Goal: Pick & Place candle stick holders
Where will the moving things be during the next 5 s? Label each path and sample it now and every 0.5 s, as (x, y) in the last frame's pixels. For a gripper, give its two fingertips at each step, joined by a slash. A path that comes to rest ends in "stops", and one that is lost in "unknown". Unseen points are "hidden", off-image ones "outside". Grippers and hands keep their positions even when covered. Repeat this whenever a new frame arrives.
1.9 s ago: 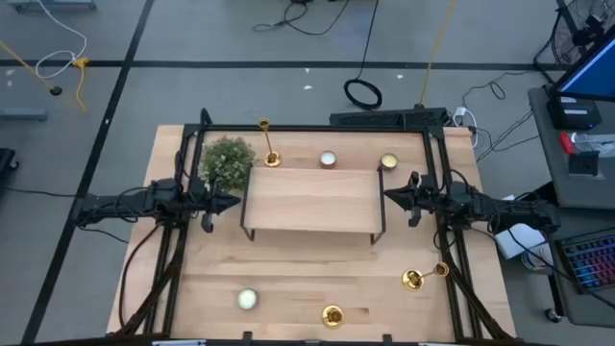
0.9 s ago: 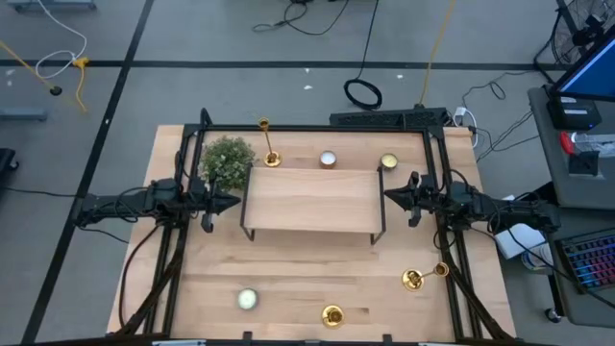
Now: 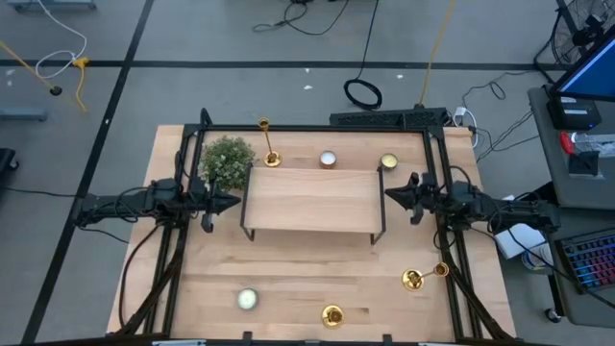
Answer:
robot's left gripper: (241, 201)/(241, 202) (241, 201)/(241, 202) (238, 182)/(238, 182) (206, 162)/(205, 162) (167, 148)/(167, 148) (229, 169)/(229, 169) (230, 160)/(230, 161) (230, 166)/(230, 166) (237, 171)/(237, 171) (250, 183)/(250, 184) (252, 187)/(253, 187)
robot's right gripper: (383, 194)/(383, 194) (384, 192)/(384, 192) (388, 178)/(388, 179) (394, 170)/(394, 170) (406, 162)/(405, 162) (412, 159)/(412, 159) (412, 153)/(412, 152) (396, 139)/(402, 133) (396, 148)/(408, 138) (392, 155)/(406, 150) (385, 156)/(398, 150)

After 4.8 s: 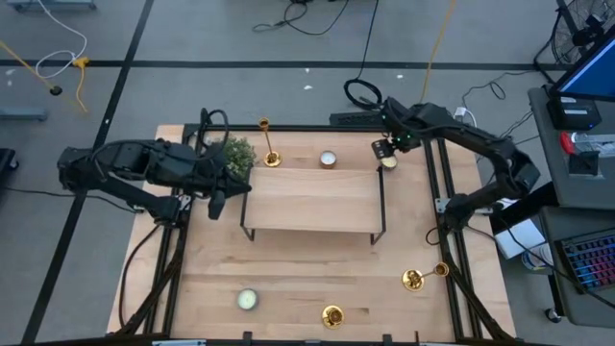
yellow candle in tin: (388, 161) (388, 161) (388, 161) (388, 161) (388, 161) (388, 161) (388, 161) (388, 161) (386, 161) (385, 160) (383, 148)
robot's right gripper: (387, 152)/(400, 147) (392, 162)/(405, 156) (387, 158)/(405, 155) (381, 161)/(402, 158) (377, 164)/(398, 162) (378, 161)/(399, 158) (377, 160)/(397, 158) (376, 164)/(397, 163) (376, 162)/(395, 161) (377, 161)/(393, 160) (376, 150)/(392, 149)

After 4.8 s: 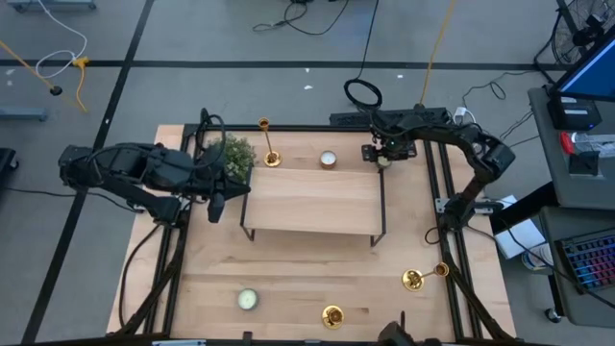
yellow candle in tin: (383, 160) (383, 130) (374, 148) (365, 166) (364, 171) (364, 172) (364, 173) (365, 174) (365, 175) stops
robot's right gripper: (376, 159)/(392, 158) (371, 127)/(387, 126) (359, 139)/(372, 132) (357, 174)/(364, 160) (360, 183)/(366, 167) (360, 187)/(366, 171) stops

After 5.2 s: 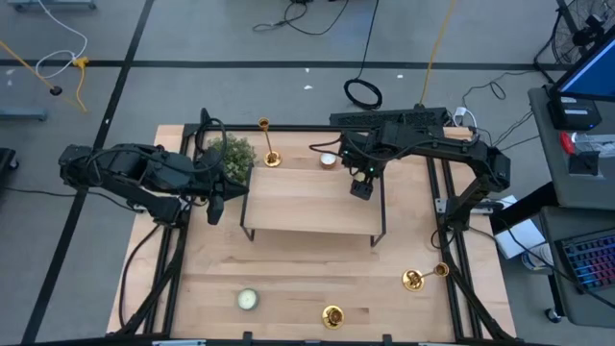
robot's left gripper: (250, 190)/(250, 191) (250, 190)/(250, 191) (250, 189)/(250, 190) (250, 190)/(250, 190) (250, 190)/(250, 190) (250, 190)/(250, 190) (250, 190)/(250, 190) (240, 208)/(241, 209) (237, 145)/(237, 145) (214, 129)/(214, 129) (229, 118)/(229, 118)
robot's right gripper: (359, 190)/(367, 171) (358, 189)/(367, 171) (351, 178)/(361, 160) (355, 136)/(371, 123) (368, 135)/(375, 129) (369, 145)/(370, 144) (373, 151)/(373, 151) (368, 162)/(368, 162) (358, 170)/(358, 169) stops

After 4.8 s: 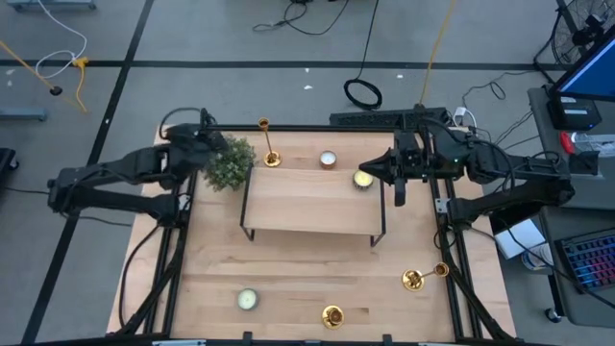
robot's left gripper: (214, 130)/(214, 130) (246, 119)/(246, 119) (245, 118)/(245, 119) (246, 124)/(246, 124) (246, 128)/(246, 128) (246, 128)/(246, 129) (252, 135)/(255, 138) (259, 133)/(268, 140) (260, 130)/(269, 137) stops

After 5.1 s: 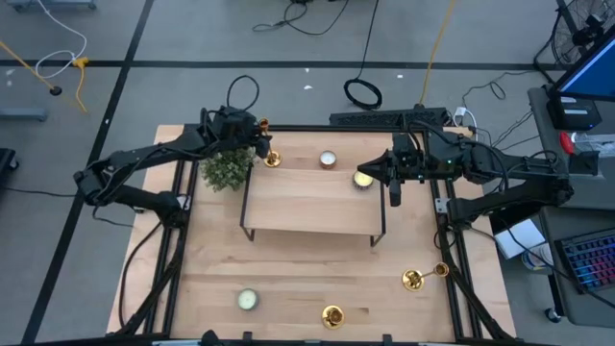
tall gold candlestick holder: (269, 145) (269, 145) (272, 146) (274, 144) (280, 134) (286, 128) (291, 137) (297, 168) (305, 183) (308, 187) (309, 187)
robot's left gripper: (263, 131)/(272, 137) (265, 132)/(271, 137) (268, 134)/(269, 135) (270, 134)/(271, 134) (275, 122)/(276, 122) (280, 111)/(280, 111) (284, 122)/(284, 123) (292, 151)/(292, 152) (300, 166)/(300, 167) stops
robot's right gripper: (357, 168)/(357, 168) (357, 168)/(357, 168) (357, 168)/(357, 168) (357, 168)/(357, 168) (357, 168)/(357, 168) (352, 170)/(352, 170) (339, 168)/(340, 168) (323, 186)/(322, 176) (316, 188)/(312, 178) (312, 195)/(309, 185) (312, 195)/(309, 189)

